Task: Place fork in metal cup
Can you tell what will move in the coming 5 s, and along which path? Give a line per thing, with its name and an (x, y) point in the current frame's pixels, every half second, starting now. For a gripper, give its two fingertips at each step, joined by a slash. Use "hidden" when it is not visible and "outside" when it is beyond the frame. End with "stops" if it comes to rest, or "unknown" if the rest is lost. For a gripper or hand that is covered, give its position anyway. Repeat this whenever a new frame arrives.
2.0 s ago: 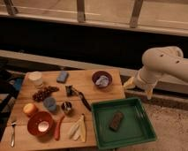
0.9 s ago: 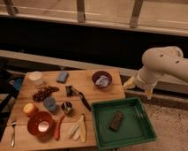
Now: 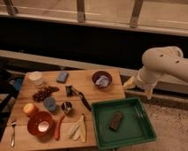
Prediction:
robot's right gripper: (126, 89)/(149, 98) (122, 87)/(145, 95) (98, 87)/(121, 91) (92, 89)/(116, 91) (84, 89)/(109, 88) (51, 100)/(78, 93) (39, 106)/(68, 97) (45, 104)/(72, 96) (22, 113)/(51, 101) (2, 124)/(31, 106) (2, 123)/(31, 106)

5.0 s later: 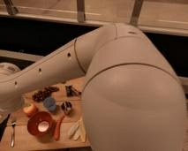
robot's right gripper: (2, 123)/(31, 106) outside/(19, 103) outside/(7, 106) outside outside/(1, 110) outside/(12, 112) outside/(9, 114) outside/(5, 115) outside/(5, 114) outside/(8, 116) outside/(10, 115)

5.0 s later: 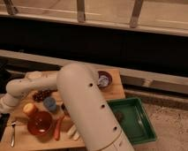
metal fork: (13, 133) (13, 133) (13, 133) (13, 133) (13, 133) (11, 135) (8, 137) (3, 135) (1, 128) (6, 114) (17, 101)
robot's right gripper: outside/(10, 115) outside/(13, 112) outside/(14, 111) outside/(16, 113) outside/(17, 115) outside/(14, 119) (4, 125)/(9, 123) (6, 124)/(7, 123) (3, 115)/(4, 115) (9, 97)/(11, 97) (19, 87)/(21, 86)

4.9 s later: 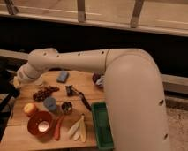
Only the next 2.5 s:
metal fork: (15, 102) (25, 97) (36, 91) (51, 88) (56, 87) (64, 88)
robot's right gripper: (20, 86)/(21, 86) (21, 86)/(22, 85) (42, 78)/(43, 77) (60, 74)/(61, 74) (63, 74)/(64, 74) (70, 76)/(71, 76)

